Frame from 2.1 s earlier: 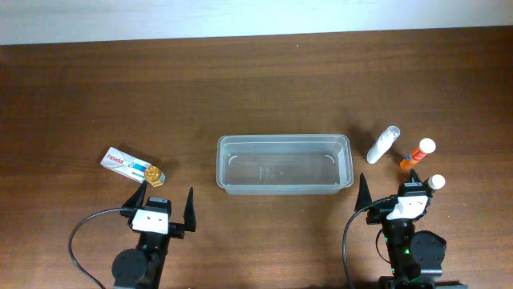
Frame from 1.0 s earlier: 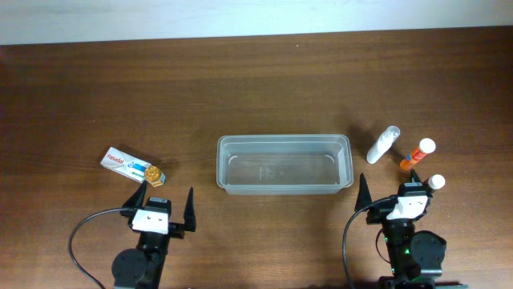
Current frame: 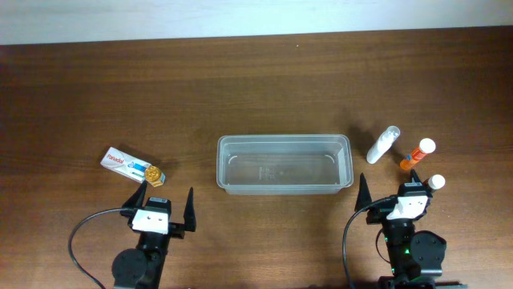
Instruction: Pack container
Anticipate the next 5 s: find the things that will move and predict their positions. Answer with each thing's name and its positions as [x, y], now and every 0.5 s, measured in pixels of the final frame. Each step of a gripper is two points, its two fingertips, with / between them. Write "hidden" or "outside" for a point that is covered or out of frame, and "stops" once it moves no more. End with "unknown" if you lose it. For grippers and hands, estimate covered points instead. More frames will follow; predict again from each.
white spray bottle: [383, 144] [383, 144] [383, 144] [383, 144] [383, 144] [383, 144] [383, 144] [383, 144] [383, 144] [382, 144] [345, 149]
left gripper: [146, 181]/[192, 187] [146, 180]/[191, 187] [146, 180]/[191, 186] [139, 169]/[188, 172] [143, 165]/[192, 167] stops
right gripper: [362, 173]/[413, 169] [362, 172]/[412, 170] [363, 166]/[411, 168] [371, 145]/[420, 155] [368, 133]/[413, 144] [372, 132]/[409, 142] [377, 132]/[404, 141] [382, 133]/[400, 140] [383, 133]/[400, 140] [386, 132]/[402, 140] [350, 142]/[368, 147]

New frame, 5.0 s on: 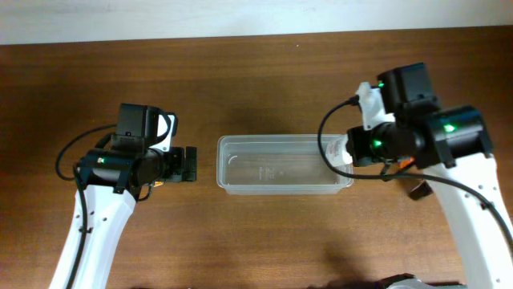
white spray bottle: [345, 149] [336, 164] [333, 167] stops
orange tube with white cap: [418, 154] hidden hidden [418, 154] [418, 154] [415, 155] [405, 147] [375, 139] [349, 145] [343, 150] [340, 153]
right gripper: [350, 142]/[368, 147] [334, 155]/[351, 157] [331, 156]/[350, 157] [406, 120]/[450, 132] [408, 136]/[448, 149] [413, 143]/[436, 152] [405, 139]/[424, 147] [375, 134]/[393, 140] [347, 138]/[365, 141] [339, 142]/[357, 143] [350, 138]/[373, 142]

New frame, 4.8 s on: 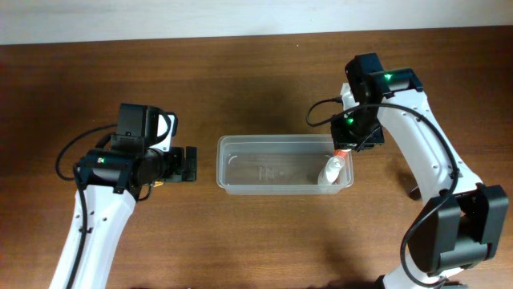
dark bottle with white cap: [427, 187] [427, 187] [427, 187] [427, 187] [427, 187] [424, 188] [421, 190] [403, 181] [368, 171] [334, 162] [319, 161]
right gripper: [335, 144]/[353, 144] [372, 129]/[404, 138] [409, 115]/[455, 132] [415, 140]/[456, 163] [422, 166]/[457, 193] [422, 171]/[449, 192] [422, 176]/[440, 191] [404, 170]/[420, 181] [367, 163]/[384, 169] [329, 157]/[347, 158] [313, 154]/[332, 153]

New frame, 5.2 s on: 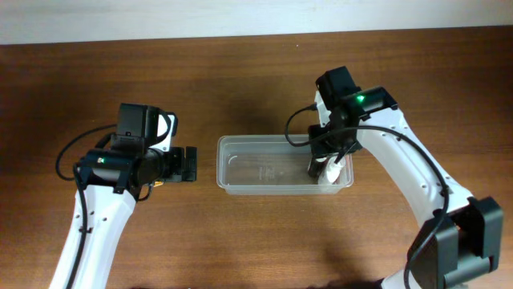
small jar with gold lid: [155, 176] [155, 176] [155, 176] [155, 176] [154, 177] hidden hidden hidden hidden [286, 177] [286, 177]
left gripper: [144, 163]/[192, 164] [136, 161]/[185, 160] [121, 163]/[163, 153] [131, 180]/[171, 165] [143, 178]/[163, 170] [157, 159]/[179, 158] [222, 151]/[243, 158] [277, 166]/[295, 174] [233, 146]/[264, 153] [154, 124]/[198, 124] [132, 158]/[164, 141]
right gripper: [312, 153]/[333, 153] [378, 121]/[433, 132] [390, 139]/[438, 156] [387, 143]/[434, 158] stops

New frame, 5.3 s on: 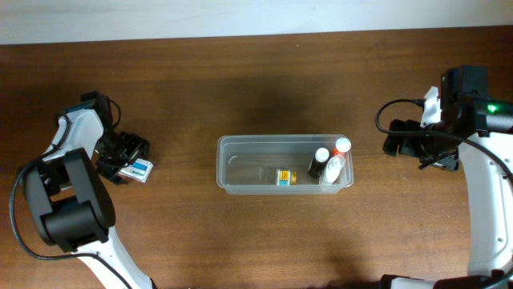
white Panadol box: [126, 165] [119, 154] hidden [259, 172] stops
left gripper: [119, 178]/[144, 152] [114, 164]/[132, 145] [171, 138]/[196, 141] [230, 154]/[246, 165] [219, 163]/[239, 173] [162, 160]/[200, 165] [106, 157]/[160, 157] [95, 179]/[152, 178] [96, 207]/[152, 206] [96, 235]/[151, 234] [96, 235]/[151, 234]
right gripper: [387, 144]/[434, 160] [387, 144]/[434, 160] [387, 144]/[434, 160] [387, 144]/[434, 160] [385, 147]/[433, 160] [381, 150]/[433, 160] [377, 154]/[433, 161] [375, 162]/[431, 165] [374, 171]/[429, 171] [373, 180]/[427, 177] [358, 175]/[408, 173]

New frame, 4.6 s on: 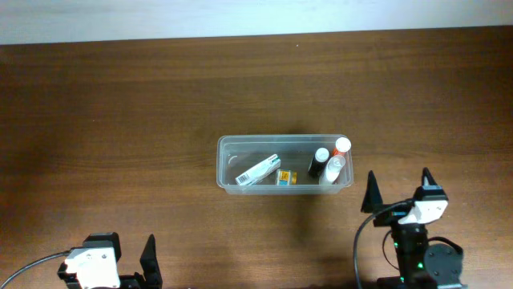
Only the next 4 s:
left gripper: [96, 235]/[151, 234] [96, 235]/[151, 234] [96, 235]/[151, 234] [96, 235]/[151, 234] [94, 224]/[149, 220] [102, 190]/[153, 181] [114, 188]/[160, 179] stops
right gripper: [371, 170]/[426, 167] [358, 175]/[408, 173] stops

